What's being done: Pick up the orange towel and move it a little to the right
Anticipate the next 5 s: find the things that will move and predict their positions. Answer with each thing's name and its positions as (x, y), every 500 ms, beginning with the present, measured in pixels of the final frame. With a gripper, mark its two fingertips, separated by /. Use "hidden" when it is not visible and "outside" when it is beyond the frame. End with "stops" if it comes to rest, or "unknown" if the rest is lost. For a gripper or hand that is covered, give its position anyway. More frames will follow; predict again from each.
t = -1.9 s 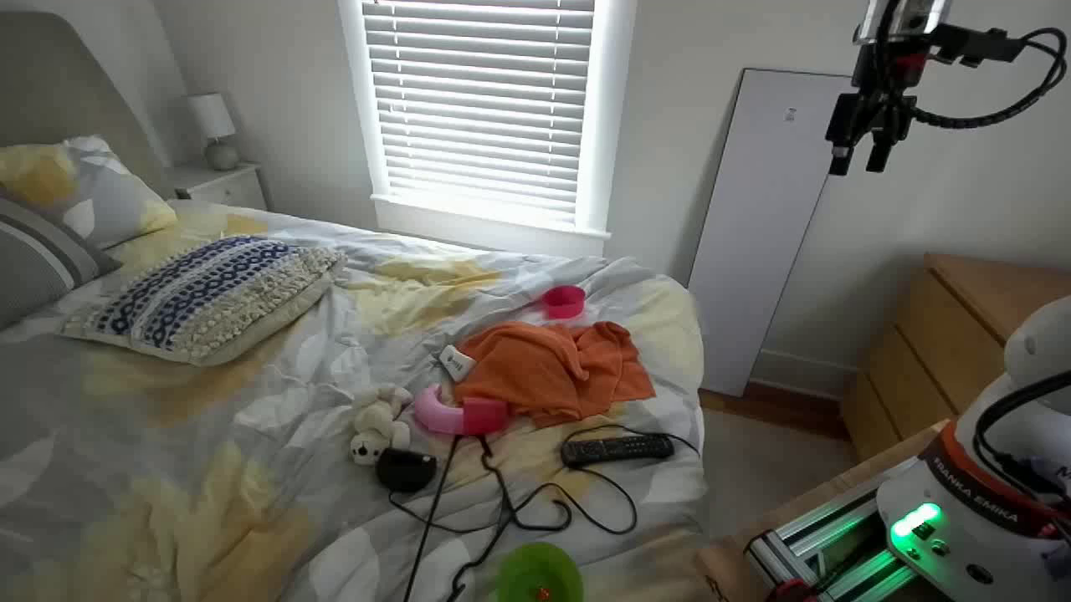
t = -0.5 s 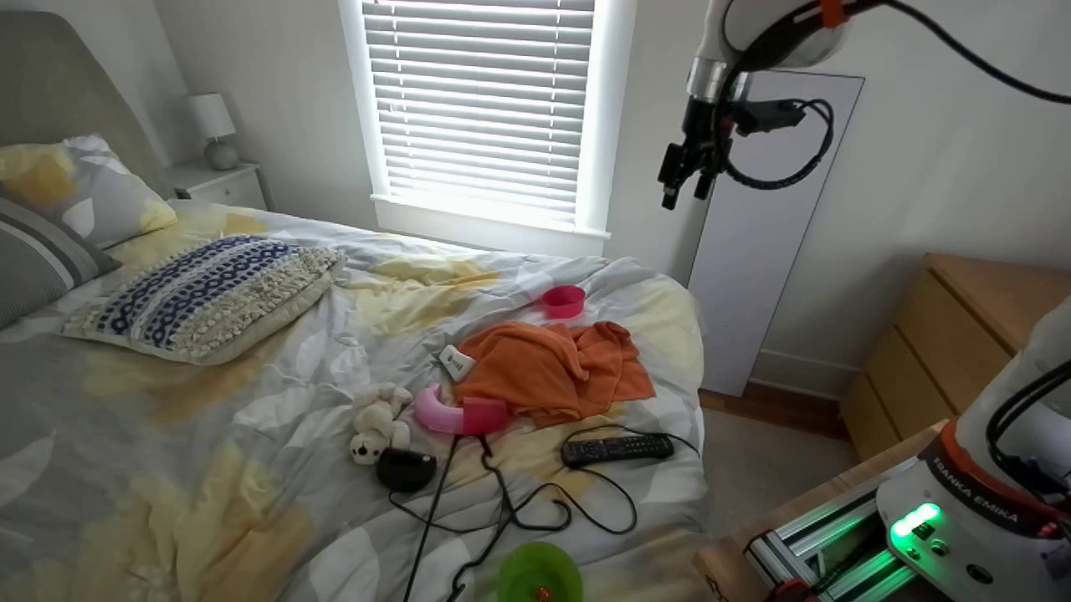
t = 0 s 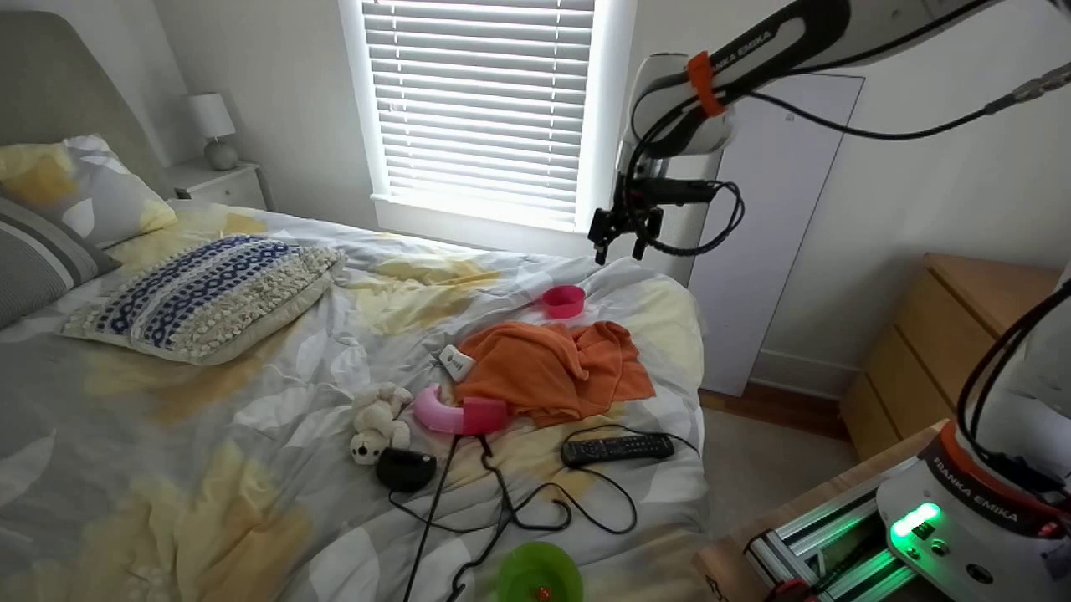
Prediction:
gripper: (636, 258)/(602, 264) (602, 283)/(570, 288) (602, 282)/(570, 287) (597, 302)/(569, 304) (581, 316)/(557, 316) (563, 331)/(549, 330) (569, 329)/(552, 327) (559, 332)/(553, 331) (559, 330)/(558, 329) (562, 330)/(557, 330) (570, 335)/(552, 331)

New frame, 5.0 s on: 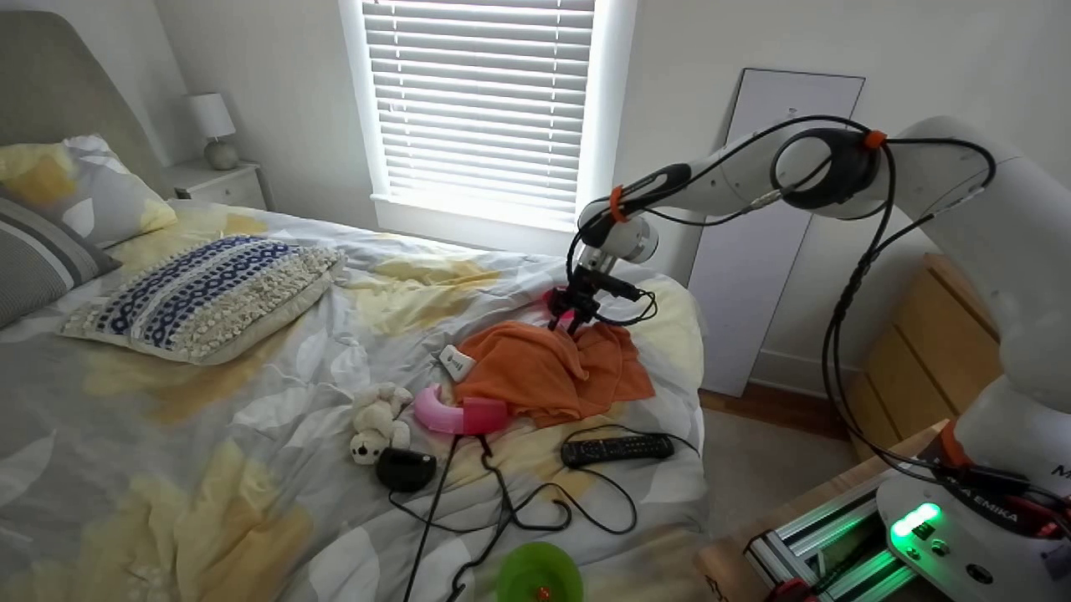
orange towel: (552, 370) (552, 369) (552, 368) (548, 350) (555, 330) (572, 314) (594, 295) (614, 281) (625, 279) (620, 296) (617, 305)
white remote control: (460, 366) (460, 366) (460, 366) (462, 363) (467, 359) (469, 356) (474, 349) stops
gripper: (570, 335)/(552, 331) (563, 340)/(555, 338) (557, 328)/(556, 328) (555, 253)/(554, 253) (585, 194)/(584, 194) (611, 181)/(610, 181) (628, 160)/(627, 160) (685, 95)/(684, 95) (677, 111)/(676, 112) (672, 170)/(671, 170) (673, 212)/(671, 214)

